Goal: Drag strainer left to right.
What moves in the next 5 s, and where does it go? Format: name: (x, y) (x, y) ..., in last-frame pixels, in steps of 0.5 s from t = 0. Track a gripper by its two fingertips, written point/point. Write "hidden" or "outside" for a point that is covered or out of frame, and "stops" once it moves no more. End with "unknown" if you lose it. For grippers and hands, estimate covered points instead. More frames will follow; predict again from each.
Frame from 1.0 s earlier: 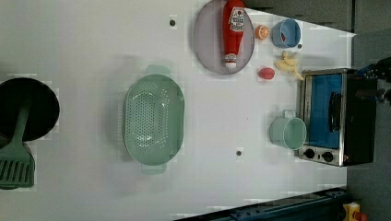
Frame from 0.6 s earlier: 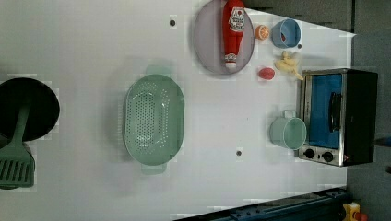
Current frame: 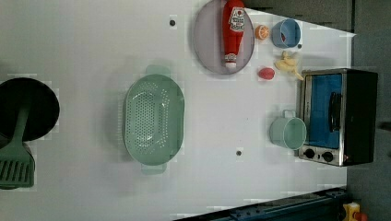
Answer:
green strainer: (154, 120) (154, 120) (154, 120) (157, 121) (166, 122) (170, 121) (177, 118) (205, 115) (230, 112) (250, 111) (261, 110)
black robot gripper: (380, 126)/(389, 156) (234, 130)/(258, 156) (174, 122)/(190, 153) (164, 113)/(170, 143) (169, 116)/(174, 144) (174, 109)/(178, 138) (186, 108)/(188, 135) (210, 106)/(212, 132) (233, 103)/(235, 128) (253, 103)/(255, 127) (267, 101)/(269, 125)

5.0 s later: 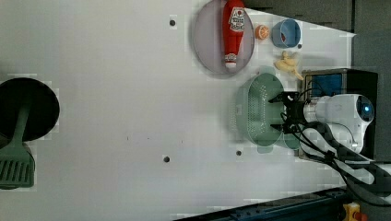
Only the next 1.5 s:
black robot gripper: (268, 101)/(270, 125) (300, 99)/(307, 125) (332, 97)/(344, 124) (368, 114)/(383, 142)

